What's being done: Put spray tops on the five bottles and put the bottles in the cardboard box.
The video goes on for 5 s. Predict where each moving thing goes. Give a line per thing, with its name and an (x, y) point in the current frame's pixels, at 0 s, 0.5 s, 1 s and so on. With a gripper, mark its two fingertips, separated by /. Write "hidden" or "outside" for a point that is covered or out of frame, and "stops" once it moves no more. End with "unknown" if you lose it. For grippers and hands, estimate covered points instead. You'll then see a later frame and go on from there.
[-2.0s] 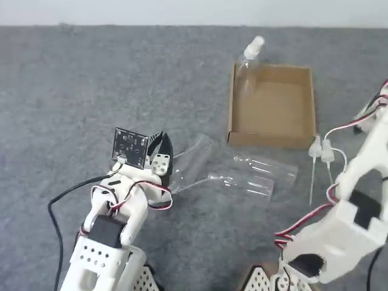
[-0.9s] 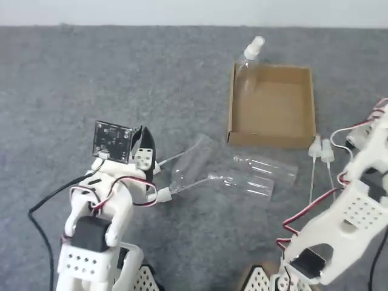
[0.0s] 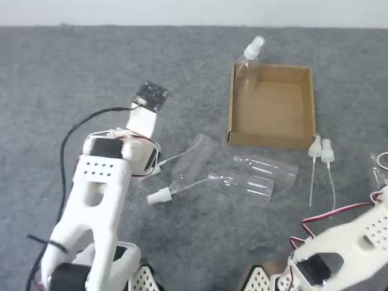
white spray top: (167, 160) (167, 160) (167, 160) (162, 142) (160, 130) (160, 131) (150, 139) (131, 153) (130, 167) (139, 177) (138, 175)
clear plastic bottle: (381, 175) (378, 181) (383, 187) (382, 188) (381, 188) (380, 187) (380, 187) (381, 186) (383, 184) (386, 181) hidden
left gripper: (133, 161)/(147, 166) (135, 166)/(146, 175) (141, 170)/(146, 176) (130, 145)/(135, 152) (127, 133)/(133, 134) (131, 134)/(140, 127) (130, 130)/(138, 126) (129, 131)/(138, 132) (136, 149)/(145, 154) (148, 159)/(156, 164) (147, 155)/(157, 160)
right gripper: (376, 191)/(387, 181) (374, 196)/(387, 188) outside outside outside outside outside outside outside (378, 188)/(387, 182) (375, 183)/(387, 176)

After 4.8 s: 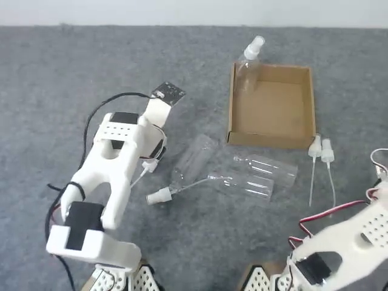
white spray top: (140, 176) (136, 174) hidden hidden hidden hidden hidden hidden (120, 146) (115, 112) (132, 109)
clear plastic bottle: hidden hidden hidden hidden (383, 177) (382, 178) hidden hidden hidden (190, 184) (184, 184)
left gripper: (149, 156)/(158, 161) (146, 153)/(155, 159) (145, 156)/(154, 161) (145, 160)/(154, 165) (145, 164)/(154, 168) (145, 164)/(154, 168) (141, 147)/(152, 151) (137, 126)/(150, 129) (116, 99)/(133, 98) (90, 71)/(111, 67) (110, 72)/(129, 67)
right gripper: (375, 183)/(387, 176) (375, 183)/(387, 176) (372, 172)/(387, 167) (370, 160)/(387, 157) (367, 151)/(387, 150) (361, 157)/(383, 152) (319, 158)/(341, 151) (268, 159)/(289, 150) (210, 164)/(231, 152) (165, 175)/(187, 159) (158, 178)/(181, 161)

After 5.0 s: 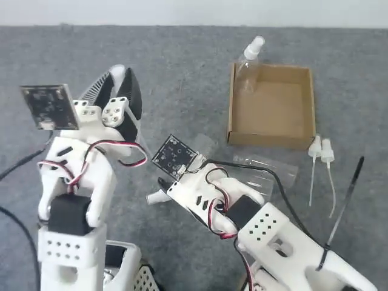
white spray top: (132, 109) (133, 110) (133, 108) (154, 124) (175, 140) (174, 144) (175, 145) (185, 144) (196, 108) (158, 93) (168, 102)
clear plastic bottle: (184, 184) (184, 184) (184, 184) (186, 177) (187, 170) (186, 169) (186, 170) (196, 166) (204, 132) (171, 116) (179, 126)
left gripper: (110, 72)/(129, 67) (112, 72)/(130, 67) (112, 69)/(130, 65) (135, 91)/(153, 89) (158, 112)/(176, 112) (129, 89)/(161, 93) (136, 107)/(166, 109) (135, 116)/(161, 120) (133, 130)/(158, 133) (152, 140)/(190, 160) (150, 137)/(189, 155)
right gripper: (158, 178)/(181, 161) (158, 178)/(181, 161) (158, 178)/(181, 161) (162, 172)/(182, 151) (167, 167)/(184, 141) (164, 160)/(186, 140) (165, 161)/(186, 142) (173, 158)/(195, 140) (182, 123)/(210, 108) (152, 114)/(175, 99) (159, 121)/(184, 106)

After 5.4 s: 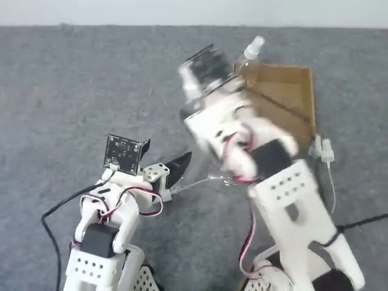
white spray top: (197, 99) (287, 59) (292, 59) (295, 61) (295, 63) (295, 65) stops
clear plastic bottle: (205, 123) (284, 81) (288, 80) (290, 80) (290, 81) stops
left gripper: (150, 139)/(192, 152) (149, 138)/(169, 143) (149, 140)/(158, 142) (149, 141)/(153, 142) (149, 141)/(153, 142) (149, 141)/(153, 142) (149, 141)/(153, 142) (149, 141)/(153, 142) (149, 141)/(153, 142) (149, 141)/(153, 142) (145, 138)/(150, 139)
right gripper: (181, 111)/(209, 99) (272, 68)/(297, 65) (277, 70)/(301, 70) (279, 72)/(302, 74) (279, 74)/(302, 76) (278, 76)/(301, 78) (276, 77)/(306, 79) (276, 77)/(306, 79) (284, 61)/(313, 64) (289, 93)/(318, 96) (242, 169)/(269, 159)

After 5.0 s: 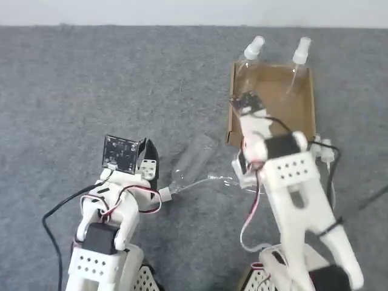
clear plastic bottle: (242, 184) hidden hidden hidden hidden hidden hidden (311, 157) (377, 169) (383, 172) (382, 171)
clear plastic bottle: (192, 161) (192, 161) (192, 161) (192, 161) (191, 161) (190, 161) (190, 160) (190, 159) (190, 159) (186, 154) (187, 154)
left gripper: (145, 138)/(150, 139) (139, 137)/(143, 138) (133, 136)/(137, 136) (127, 135)/(131, 135) (127, 135)/(131, 135) (127, 135)/(131, 135) (125, 136)/(129, 136) (130, 144)/(136, 145) (153, 170)/(164, 177) (153, 171)/(166, 179) (148, 171)/(157, 179)
right gripper: (242, 169)/(269, 159) (235, 176)/(258, 163) (227, 184)/(248, 167) (219, 192)/(238, 171) (220, 194)/(237, 174) (221, 196)/(235, 176) (251, 184)/(267, 164) (300, 176)/(319, 155) (362, 186)/(382, 170) (370, 183)/(387, 170) (369, 183)/(387, 169)

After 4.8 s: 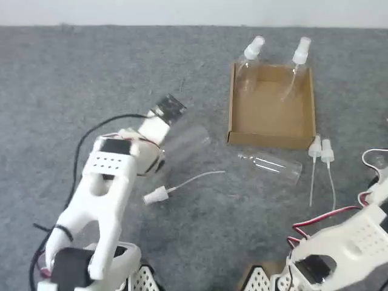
white spray top: (179, 186) (182, 193) hidden hidden hidden (131, 117) (143, 124) stops
clear plastic bottle: (181, 146) (195, 166) (195, 163) (193, 162) (195, 166) stops
left gripper: (147, 162)/(158, 169) (149, 185)/(155, 194) (152, 189)/(159, 196) (150, 187)/(159, 192) (139, 174)/(147, 177) (131, 151)/(140, 148) (143, 147)/(154, 142) (137, 137)/(149, 138) (129, 127)/(142, 132) (120, 121)/(131, 125) (136, 126)/(146, 130)

